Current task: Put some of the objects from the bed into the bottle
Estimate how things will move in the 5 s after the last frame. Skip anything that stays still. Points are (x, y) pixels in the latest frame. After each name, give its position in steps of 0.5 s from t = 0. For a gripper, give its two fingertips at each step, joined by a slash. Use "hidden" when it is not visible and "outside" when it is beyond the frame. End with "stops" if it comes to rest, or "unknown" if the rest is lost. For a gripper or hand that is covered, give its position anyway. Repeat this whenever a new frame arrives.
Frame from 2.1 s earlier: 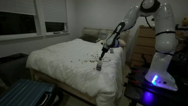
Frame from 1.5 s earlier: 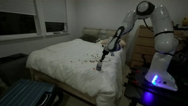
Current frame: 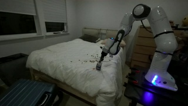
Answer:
gripper: (100, 62)/(100, 62) (100, 62)/(100, 62) (100, 60)/(100, 60) (100, 53)/(100, 53) (104, 50)/(104, 50) (103, 51)/(103, 51) (102, 52)/(100, 54) (102, 55)/(99, 57) (102, 58)/(99, 60) (101, 59)/(99, 62) (101, 60)/(98, 62)

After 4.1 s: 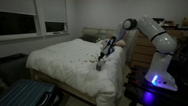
small brown piece: (97, 61) (97, 61) (97, 61) (97, 61) (98, 61) (98, 60) (98, 60) (99, 56) (102, 54) (102, 55) (102, 57)
gripper: (102, 59)/(99, 61) (101, 60)/(98, 62) (101, 60)/(98, 63) (101, 60)/(98, 62) (100, 60)/(99, 62) (98, 60)/(98, 60) (98, 60)/(98, 60) (100, 56)/(100, 56) (102, 54)/(102, 54) (102, 55)/(102, 55) (101, 57)/(101, 57)

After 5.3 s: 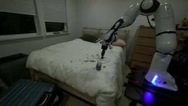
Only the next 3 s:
small brown piece: (102, 58) (102, 59) (101, 60) (100, 61) (100, 62) hidden hidden
gripper: (102, 58)/(102, 58) (102, 60)/(102, 60) (101, 60)/(101, 60) (101, 61)/(100, 62) (101, 60)/(100, 62) (100, 56)/(99, 58) (103, 50)/(101, 52)

